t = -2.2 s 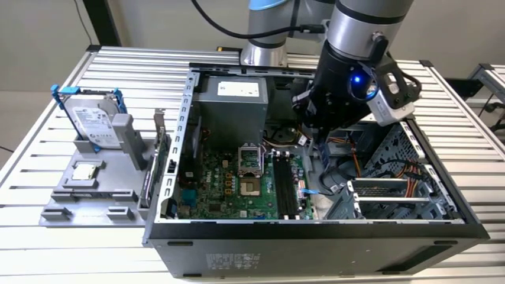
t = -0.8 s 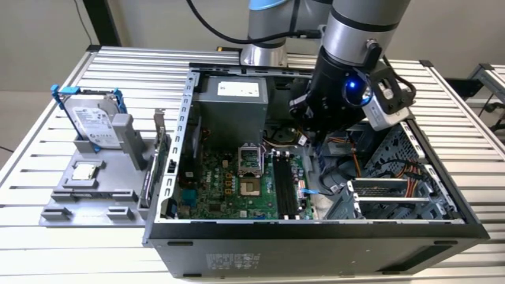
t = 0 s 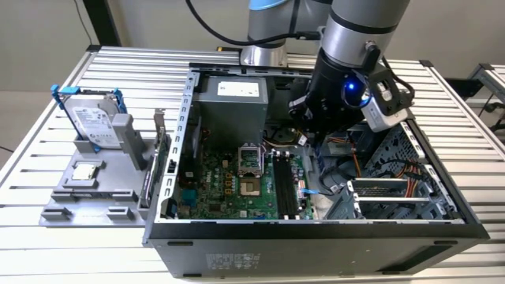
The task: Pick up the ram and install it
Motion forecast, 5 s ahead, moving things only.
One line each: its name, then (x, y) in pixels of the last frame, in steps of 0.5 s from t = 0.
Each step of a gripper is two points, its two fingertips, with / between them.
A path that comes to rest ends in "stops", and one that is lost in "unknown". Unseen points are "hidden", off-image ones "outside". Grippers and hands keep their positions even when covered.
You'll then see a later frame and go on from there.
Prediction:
RAM stick: (317, 152) (316, 153) (315, 154) (315, 155) (314, 157) (312, 158) (311, 160) (311, 162) (310, 163) (308, 165) (307, 168)
gripper: (315, 143)/(315, 143) (315, 144)/(315, 144) (314, 146)/(314, 146) (314, 147)/(314, 147) (313, 147)/(313, 147) (311, 148)/(311, 148) (309, 151)/(309, 151) (308, 154)/(308, 154) (308, 154)/(308, 154) (307, 157)/(307, 157) (305, 160)/(305, 160)

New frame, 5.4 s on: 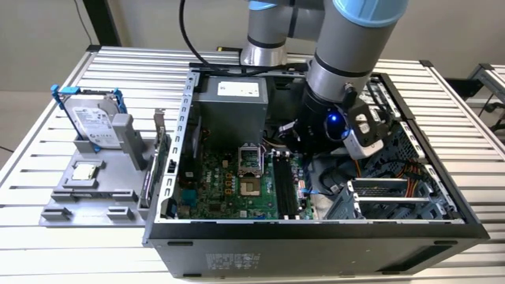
RAM stick: (305, 170) (304, 173) (303, 175) (302, 176) (301, 178) (299, 180) (299, 180) stops
gripper: (304, 162)/(304, 162) (302, 165)/(302, 165) (302, 168)/(302, 168) (301, 170)/(301, 170) (298, 171)/(298, 171) (298, 174)/(298, 174) (297, 175)/(297, 175) stops

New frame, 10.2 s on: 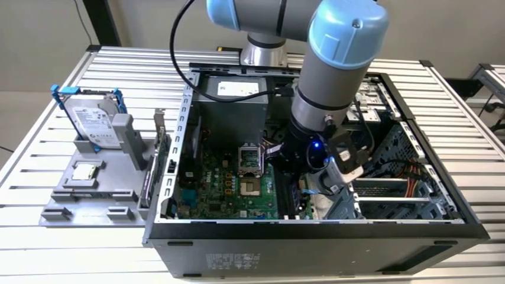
gripper: (292, 180)/(292, 180) (292, 181)/(292, 181) (292, 181)/(292, 181) (315, 178)/(272, 177) (317, 172)/(273, 172) (320, 166)/(275, 165) (305, 167)/(289, 167) (296, 168)/(296, 168) stops

